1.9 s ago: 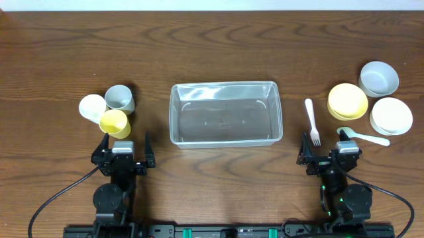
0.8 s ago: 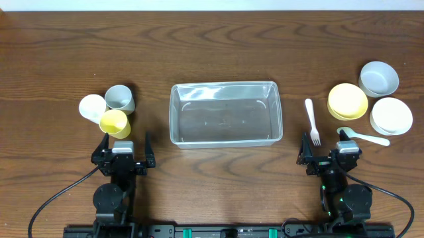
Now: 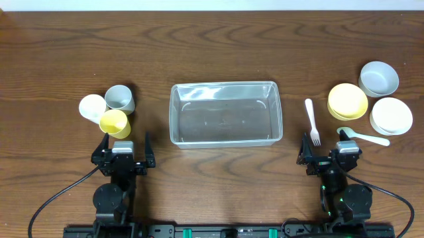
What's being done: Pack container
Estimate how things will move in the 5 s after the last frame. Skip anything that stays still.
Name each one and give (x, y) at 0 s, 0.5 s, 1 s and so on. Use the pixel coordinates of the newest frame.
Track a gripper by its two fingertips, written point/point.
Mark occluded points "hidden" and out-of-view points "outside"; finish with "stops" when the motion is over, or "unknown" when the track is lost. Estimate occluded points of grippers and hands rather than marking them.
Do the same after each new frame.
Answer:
robot's left gripper: (109, 134)/(145, 135) (109, 134)/(145, 135) (112, 137)/(147, 135) (105, 120)/(142, 117) (106, 106)/(144, 103) (106, 116)/(141, 111) (120, 128)/(142, 125) (128, 131)/(133, 130) (128, 121)/(131, 120) (118, 120)/(134, 118) (130, 129)/(136, 128)
robot's right gripper: (304, 134)/(339, 131) (304, 134)/(339, 131) (304, 134)/(338, 132) (300, 131)/(332, 132) (297, 107)/(330, 109) (291, 113)/(323, 115) (292, 117)/(324, 119) (294, 117)/(326, 119) stops

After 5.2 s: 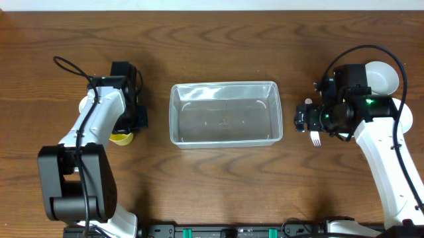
yellow cup: (120, 131) (125, 114) hidden (184, 103) (183, 103) (182, 104) (181, 104) (181, 104) (181, 104) hidden hidden
grey cup: hidden hidden (120, 100) (120, 100) (120, 100) (120, 100) (120, 101) (120, 104) (132, 97) hidden hidden
robot's left gripper: (132, 130)/(133, 130) (146, 98)/(147, 98) (196, 99)/(196, 99) (194, 106)/(195, 106) (182, 107)/(197, 111) (127, 69)/(150, 69) (117, 97)/(137, 93) (131, 103)/(132, 103) (144, 91)/(145, 91) (191, 118)/(192, 118) (191, 131)/(195, 133)

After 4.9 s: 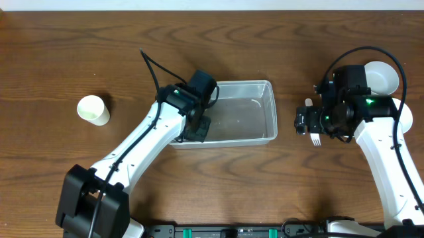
white cup: (93, 110) (93, 110) (93, 110) (93, 110) (97, 116) (94, 106) hidden hidden (182, 123) stops
robot's left gripper: (191, 133)/(192, 134) (189, 131)/(197, 134) (138, 79)/(160, 81) (87, 101)/(106, 93) (110, 117)/(114, 116) (107, 102)/(108, 102) (181, 98)/(182, 99) (190, 120)/(191, 120) (181, 116)/(193, 119) (102, 98)/(128, 93) (102, 99)/(128, 93)
robot's right gripper: (296, 123)/(329, 125) (296, 124)/(329, 126) (296, 124)/(329, 126) (296, 124)/(329, 126) (296, 124)/(329, 126) (296, 124)/(329, 126) (296, 123)/(329, 125) (296, 124)/(329, 125) (296, 124)/(329, 126) (337, 77)/(374, 87) (325, 98)/(355, 104)

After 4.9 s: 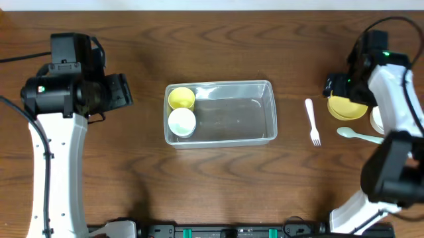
grey cup: (182, 124) (182, 124) (182, 124) (182, 124) (182, 124) (182, 124) (182, 124) (191, 121) stops
white cup: (182, 122) (182, 122) (182, 122) (182, 122) (182, 122) (182, 122) (182, 122) (191, 118) stops
clear plastic container: (221, 114) (221, 114) (221, 114) (221, 114) (221, 114) (221, 114) (221, 114) (222, 104) stops
yellow bowl: (348, 102) (348, 102) (348, 102) (348, 102) (349, 109) (344, 103) hidden (252, 93) (241, 100) stops
robot's right gripper: (328, 93)/(360, 100) (328, 104)/(343, 107) (326, 104)/(337, 106) (325, 104)/(337, 106) (327, 110)/(330, 110) (324, 101)/(324, 101) (252, 78)/(252, 78) (238, 105)/(238, 105) (237, 106)/(239, 104) (260, 99)/(260, 99) (268, 119)/(268, 119)

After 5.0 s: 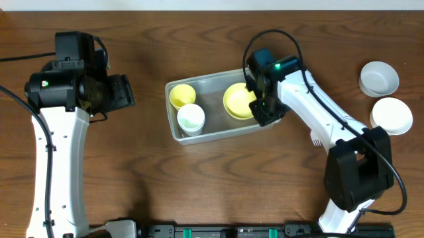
white bowl: (392, 116) (392, 116) (392, 116) (392, 116) (391, 117) (389, 123) (388, 128) (338, 114) (288, 99) (256, 95) (249, 104)
robot's right gripper: (268, 119)/(268, 119) (265, 131)/(265, 131) (290, 78)/(305, 77) (386, 84)/(413, 100) (369, 109)/(393, 123) (362, 116)/(379, 125) (370, 120)/(370, 121) (368, 111)/(368, 111) (278, 77)/(278, 77) (237, 107)/(239, 105) (243, 90)/(263, 80)

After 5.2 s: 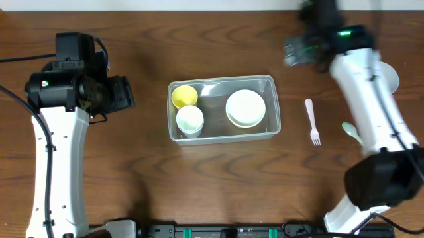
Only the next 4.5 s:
grey bowl: (379, 79) (379, 79) (375, 82) (374, 81) (366, 60) hidden (247, 100) (246, 107) stops
robot's right gripper: (290, 51)/(323, 47) (354, 62)/(382, 68) (345, 84)/(360, 86) (354, 83)/(354, 83) (325, 51)/(325, 51) (235, 92)/(235, 92) (232, 112)/(235, 110) (235, 105)/(242, 100) (367, 71)/(383, 76) (360, 134)/(391, 156)

